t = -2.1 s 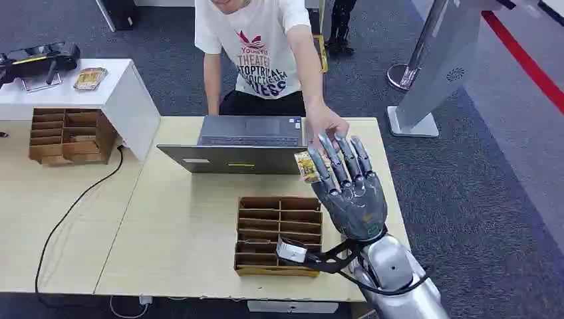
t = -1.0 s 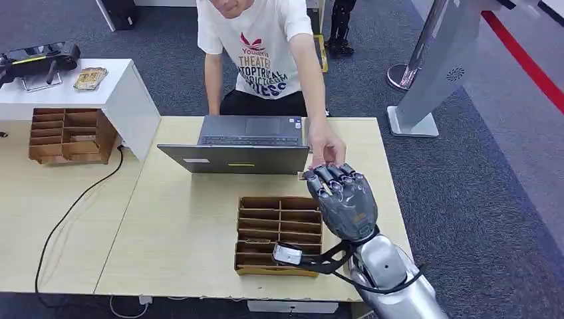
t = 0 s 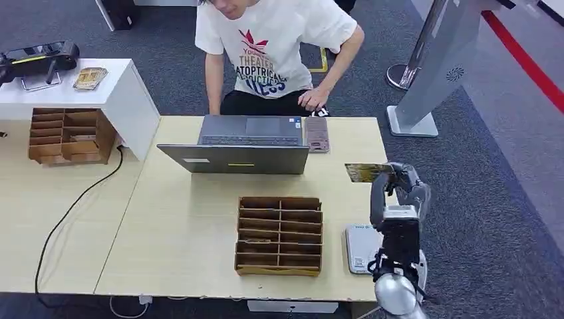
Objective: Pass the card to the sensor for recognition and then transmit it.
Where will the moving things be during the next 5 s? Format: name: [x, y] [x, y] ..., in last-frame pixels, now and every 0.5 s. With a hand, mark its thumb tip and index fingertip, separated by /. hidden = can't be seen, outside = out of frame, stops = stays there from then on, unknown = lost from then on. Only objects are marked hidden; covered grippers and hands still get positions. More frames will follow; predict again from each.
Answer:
yellow card: [368, 173] [374, 197] [379, 222] [378, 231] [376, 236] [373, 241] [371, 243] [369, 243] stops
robot hand: [384, 176]/[388, 167] [389, 200]/[394, 191] [393, 224]/[401, 215] [392, 231]/[398, 224] [389, 235]/[392, 228] [386, 239]/[387, 232] [384, 239]/[385, 231] [382, 239]/[383, 230] [378, 237]/[379, 229] stops
human hand on the left: [221, 122]/[215, 129] [224, 120]/[218, 127] [226, 118]/[221, 125] [229, 118]/[223, 128] [233, 120]/[226, 131] [236, 122]/[228, 135] stops
human hand on the right: [300, 102]/[307, 108] [304, 107]/[311, 113] [309, 113]/[316, 117] stops

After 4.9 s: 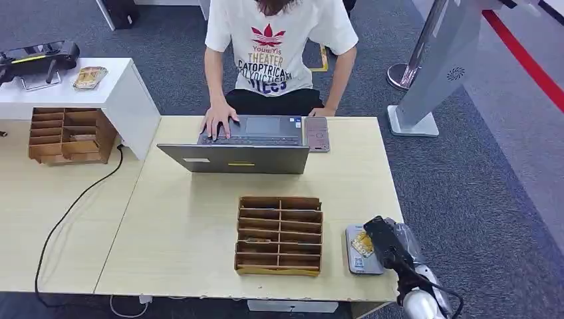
smartphone: [316, 134] [316, 134] [316, 134] [316, 134] [317, 134] [318, 133] [307, 120] [287, 100] [271, 84] [268, 84] [263, 84]
human hand on the left: [239, 120]/[229, 137] [238, 120]/[229, 137] [232, 110]/[226, 115] [228, 117]/[223, 124] [228, 117]/[223, 124] [228, 117]/[223, 124] [237, 108]/[233, 116] [252, 91]/[250, 102] [264, 77]/[263, 91] [266, 72]/[259, 91] [268, 70]/[255, 90]
human hand on the right: [310, 114]/[317, 118] [309, 115]/[316, 118] [310, 114]/[317, 118] [311, 114]/[321, 119] [303, 116]/[329, 125] [306, 125]/[330, 132] [300, 116]/[318, 124] [288, 95]/[298, 106] [281, 77]/[282, 92] [293, 90]/[293, 103] [301, 114]/[309, 117]

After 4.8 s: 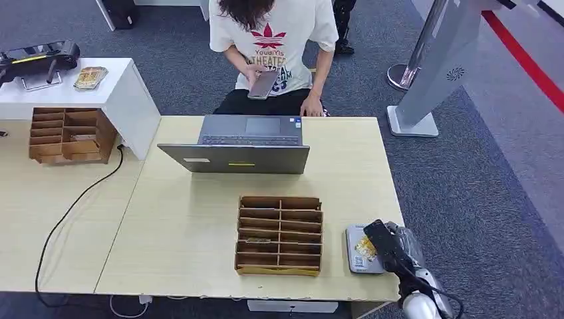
yellow card: [369, 247] [370, 249] [379, 239] [387, 230] [381, 216] [366, 199] [351, 182] [331, 142] [324, 124] hidden hidden
smartphone: [263, 85] [264, 84] [265, 82] [266, 81] [265, 81] [263, 82] [261, 83] [238, 98] [236, 103] [239, 95] [242, 83]
robot hand: [378, 242]/[380, 233] [380, 244]/[382, 234] [389, 237]/[391, 227] [397, 230]/[401, 220] [393, 217]/[394, 207] [379, 201]/[378, 191] [365, 184]/[361, 174] [338, 144]/[335, 133] [329, 126]/[326, 115] [321, 129]/[325, 100] [312, 136]/[324, 85]
human hand on the left: [267, 70]/[255, 90] [269, 70]/[255, 90] [265, 72]/[255, 90] [262, 73]/[255, 89] [260, 74]/[254, 91] [258, 76]/[254, 93] [256, 78]/[253, 96] [235, 92]/[231, 107] [234, 97]/[228, 111] [238, 87]/[230, 101] [243, 74]/[231, 87]
human hand on the right: [301, 114]/[309, 117] [301, 114]/[309, 117] [301, 114]/[309, 117] [301, 114]/[309, 117] [301, 111]/[309, 115] [301, 108]/[307, 113] [301, 104]/[306, 110] [315, 103]/[326, 115] [319, 119]/[323, 133] [325, 120]/[329, 132] [333, 117]/[338, 127]

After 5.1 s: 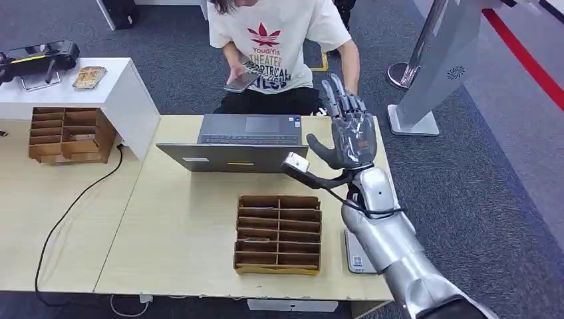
smartphone: [242, 81] [251, 83] [255, 82] [254, 78] [255, 80] [254, 77] [253, 76] [256, 76] [260, 76] stops
robot hand: [310, 137]/[324, 82] [337, 142]/[372, 99] [375, 160]/[407, 122] [420, 192]/[435, 146] [351, 219]/[382, 160] [315, 237]/[361, 178] [305, 253]/[338, 200] [304, 255]/[323, 217] [304, 252]/[311, 233] [305, 251]/[302, 245] [304, 253]/[303, 243]
human hand on the left: [244, 71]/[232, 85] [254, 72]/[241, 86] [262, 73]/[246, 85] [263, 71]/[245, 82] [257, 70]/[246, 83] [261, 70]/[245, 81] [262, 69]/[244, 79] [262, 67]/[246, 80] stops
human hand on the right: [335, 116]/[340, 126] [326, 129]/[331, 135] [323, 129]/[327, 137] [323, 131]/[325, 137] [326, 133]/[334, 137] [326, 132]/[334, 136] [324, 131]/[333, 133] [310, 112]/[315, 117] [293, 87]/[292, 99] [279, 68]/[273, 84] [275, 68]/[272, 83]

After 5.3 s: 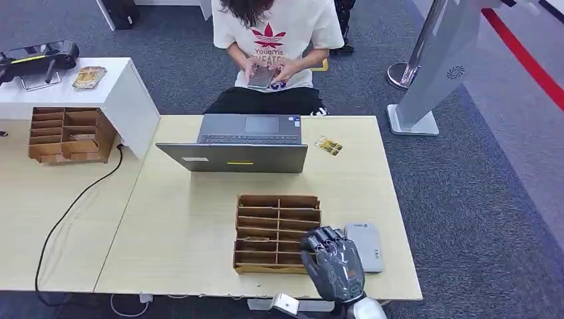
yellow card: hidden hidden hidden hidden [306, 242] [307, 238] [308, 223] [317, 218] [326, 213] [329, 198] [324, 168]
smartphone: [262, 77] [263, 77] [261, 77] [261, 76] [262, 76] [263, 76] [262, 76] [261, 77] [260, 77] [255, 82] [245, 93]
robot hand: [304, 254]/[304, 241] [305, 249]/[303, 238] [306, 250]/[308, 234] [308, 250]/[309, 236] [310, 248]/[310, 238] [312, 244]/[312, 234] [320, 234]/[319, 223] [331, 231]/[330, 220] [342, 227]/[341, 217] [345, 213]/[344, 203] [339, 182]/[337, 172]
human hand on the left: [264, 64]/[249, 82] [266, 67]/[249, 82] [262, 65]/[249, 82] [263, 64]/[249, 82] [264, 64]/[250, 81] [263, 68]/[250, 82] [252, 67]/[249, 82] [252, 68]/[248, 83] [251, 69]/[247, 84] [248, 74]/[243, 89] [241, 86]/[235, 100]
human hand on the right: [272, 68]/[271, 83] [273, 67]/[272, 83] [276, 67]/[272, 83] [275, 67]/[272, 83] [273, 67]/[272, 83] [272, 66]/[273, 82] [271, 67]/[275, 83] [281, 74]/[286, 90] [291, 81]/[297, 96] [298, 89]/[307, 104] [302, 96]/[316, 113]

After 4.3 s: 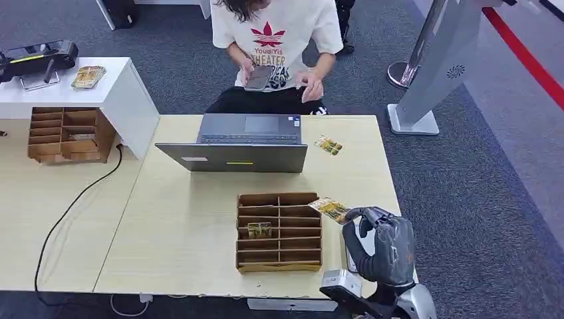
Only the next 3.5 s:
yellow card: [331, 210] [326, 180] [320, 150] hidden hidden hidden [327, 141] [327, 152]
smartphone: [259, 78] [249, 89] [239, 100] [236, 106] [239, 110] stops
robot hand: [348, 226]/[347, 215] [341, 194]/[340, 185] [335, 163]/[333, 154] [321, 152]/[326, 128] [303, 154]/[318, 105] [292, 163]/[315, 104] [326, 187]/[336, 130] [388, 207]/[360, 155]
human hand on the left: [251, 70]/[246, 85] [244, 81]/[238, 96] [236, 93]/[230, 107] [235, 100]/[228, 112] [237, 103]/[230, 115] stops
human hand on the right: [297, 85]/[304, 100] [301, 93]/[312, 109] [304, 101]/[321, 118] [310, 113]/[326, 127] [316, 127]/[328, 136] [319, 130]/[330, 139] [320, 135]/[333, 145] [322, 145]/[329, 151]

